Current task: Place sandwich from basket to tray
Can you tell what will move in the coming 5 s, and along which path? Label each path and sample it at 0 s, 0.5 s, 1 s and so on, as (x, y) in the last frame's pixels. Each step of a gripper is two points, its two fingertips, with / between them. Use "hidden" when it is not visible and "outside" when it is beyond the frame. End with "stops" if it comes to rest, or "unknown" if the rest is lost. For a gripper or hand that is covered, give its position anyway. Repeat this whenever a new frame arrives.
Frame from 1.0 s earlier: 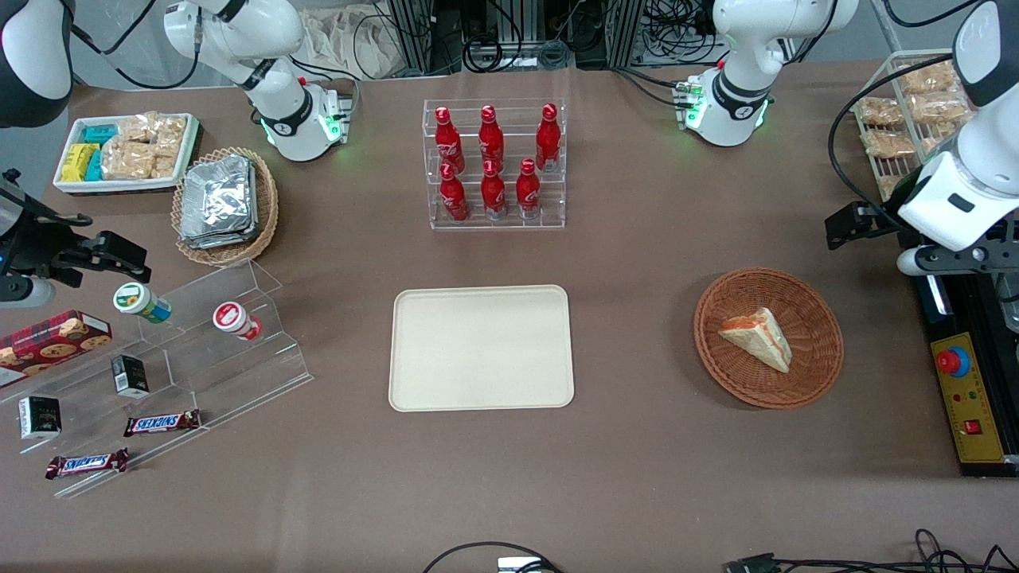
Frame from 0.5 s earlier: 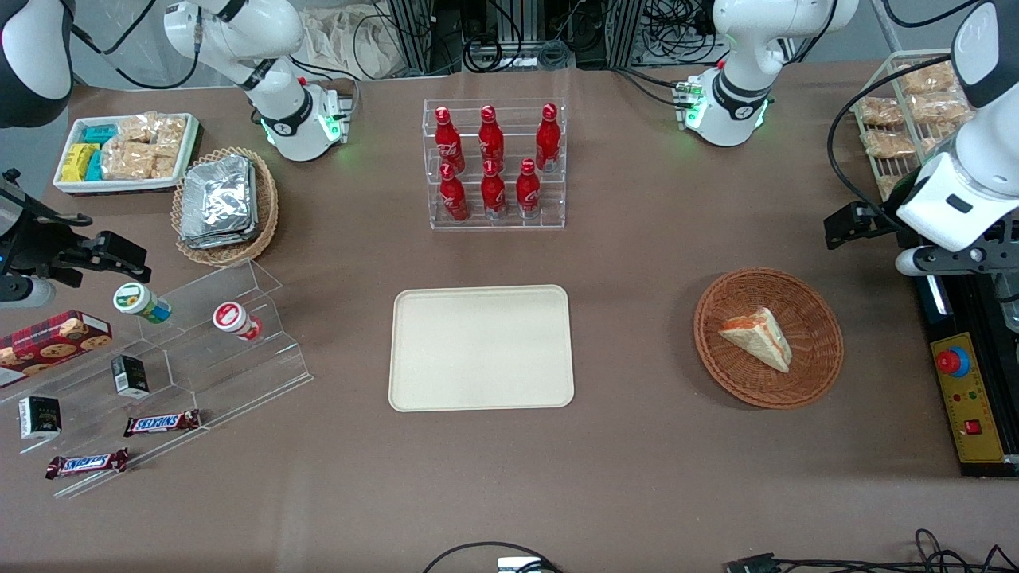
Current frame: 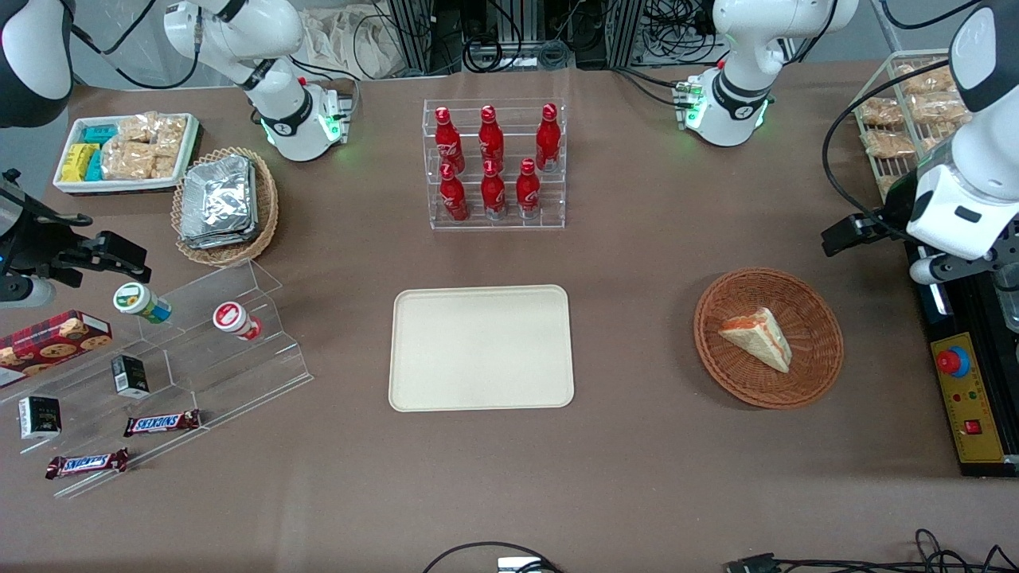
triangular sandwich: (759, 337) (759, 337) (759, 337) (759, 337) (759, 337) (759, 337) (747, 332) (693, 326) (608, 323) hidden hidden
gripper: (829, 250)/(888, 234) (799, 282)/(838, 246) (784, 323)/(815, 287) (766, 339)/(795, 305) (754, 349)/(780, 317) (753, 342)/(767, 325) (753, 328)/(765, 321) (689, 321)/(699, 320) (596, 322)/(604, 322) (557, 328)/(565, 329) (548, 334)/(571, 336)

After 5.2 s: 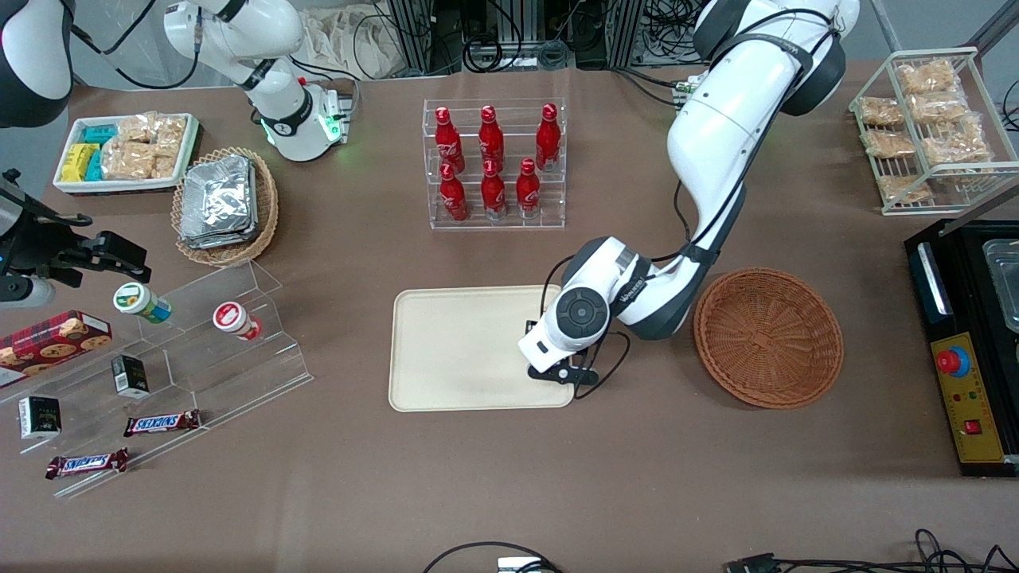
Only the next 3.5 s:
gripper: (543, 336)/(576, 339) (618, 327)/(669, 325) (761, 279)/(825, 272) (828, 235)/(895, 224) (815, 213)/(881, 204) (838, 224)/(902, 218) (848, 226)/(911, 220) (847, 228)/(911, 222)

